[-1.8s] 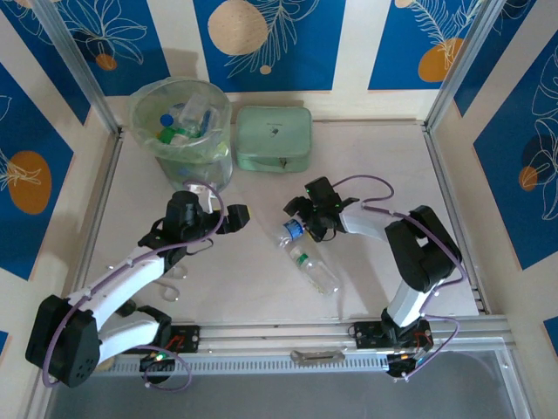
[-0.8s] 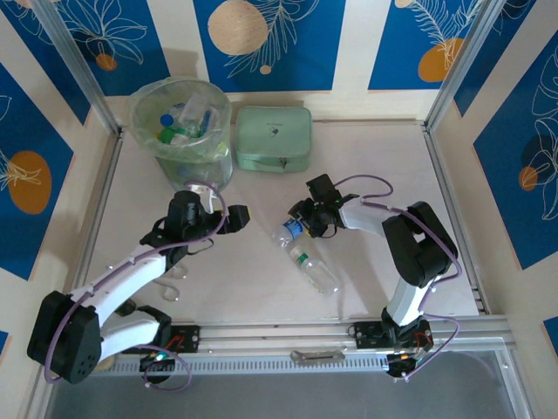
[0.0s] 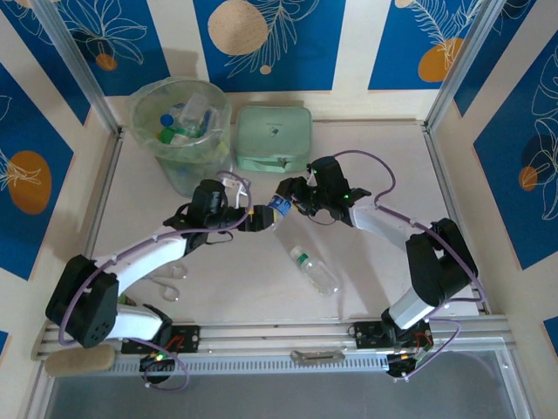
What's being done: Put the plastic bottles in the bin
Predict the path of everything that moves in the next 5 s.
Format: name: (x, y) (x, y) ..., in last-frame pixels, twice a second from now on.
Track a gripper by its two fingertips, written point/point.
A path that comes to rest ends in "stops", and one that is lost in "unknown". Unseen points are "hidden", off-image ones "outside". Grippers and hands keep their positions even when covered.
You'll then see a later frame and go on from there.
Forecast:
clear bottle with blue label and cap: (279, 207) (279, 207) (279, 207) (258, 182) (199, 106) (160, 93) (157, 102) (151, 113) stops
robot's left gripper: (254, 213)/(275, 215) (273, 215)/(287, 216) (274, 213)/(285, 215) (251, 194)/(265, 195) (190, 118)/(209, 121) (150, 105)/(169, 104) (146, 113)/(165, 113) (142, 110)/(174, 108) (164, 117)/(194, 114) (216, 187)/(240, 184) (221, 207)/(243, 201)
robot's right gripper: (278, 192)/(288, 200) (279, 192)/(288, 199) (278, 190)/(292, 200) (302, 183)/(316, 196) (309, 187)/(324, 201) (316, 190)/(333, 205) (319, 189)/(338, 205) (317, 193)/(337, 209) (302, 203)/(327, 213) (288, 243)/(317, 240) (298, 273)/(325, 257)

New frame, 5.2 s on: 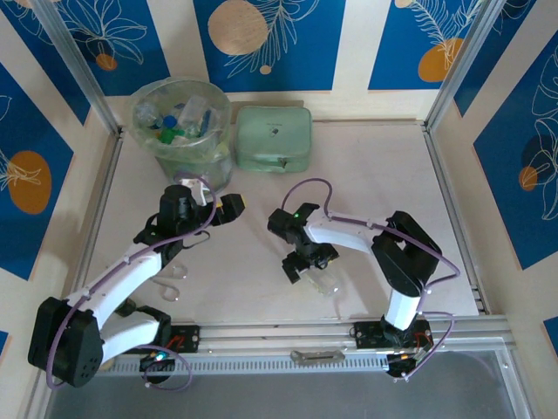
clear bottle with green neck band: (316, 271) (315, 273) (309, 241) (307, 210) (301, 197) (297, 197) (289, 191) (256, 154) (223, 118) (183, 93) (176, 101)
robot's left gripper: (222, 206)/(243, 200) (221, 207)/(243, 201) (226, 209)/(248, 204) (255, 216)/(278, 218) (279, 219)/(299, 225) (289, 217)/(303, 221) (290, 216)/(302, 220) (277, 214)/(289, 217) (229, 143)/(245, 148) (173, 107)/(192, 109) (165, 117)/(183, 117)
robot's right gripper: (301, 277)/(327, 261) (305, 276)/(322, 265) (298, 254)/(314, 250) (303, 196)/(316, 202) (297, 190)/(308, 197) (291, 195)/(302, 201) (290, 193)/(304, 202) (303, 187)/(323, 201) (309, 192)/(329, 207) (312, 191)/(332, 206) (315, 191)/(336, 207)

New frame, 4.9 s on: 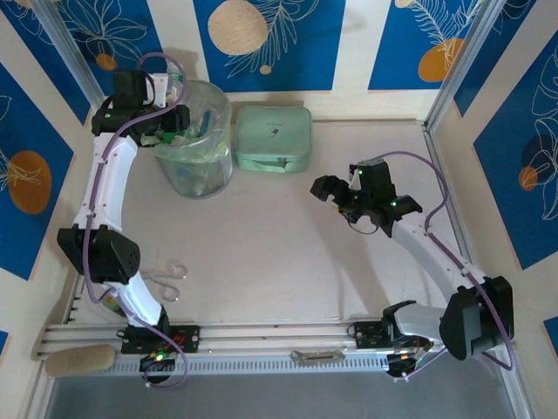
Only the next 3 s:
clear bottle with green neck band: (174, 100) (184, 102) stops
robot's left gripper: (166, 116)/(184, 116) (158, 121)/(189, 121) (140, 109)/(176, 108) (146, 170)/(179, 166) (152, 211)/(183, 204) (149, 212)/(180, 205) (154, 208)/(185, 205)
robot's right gripper: (315, 190)/(335, 205) (317, 193)/(338, 208) (318, 193)/(339, 208) (342, 188)/(369, 198) (359, 193)/(387, 198) stops

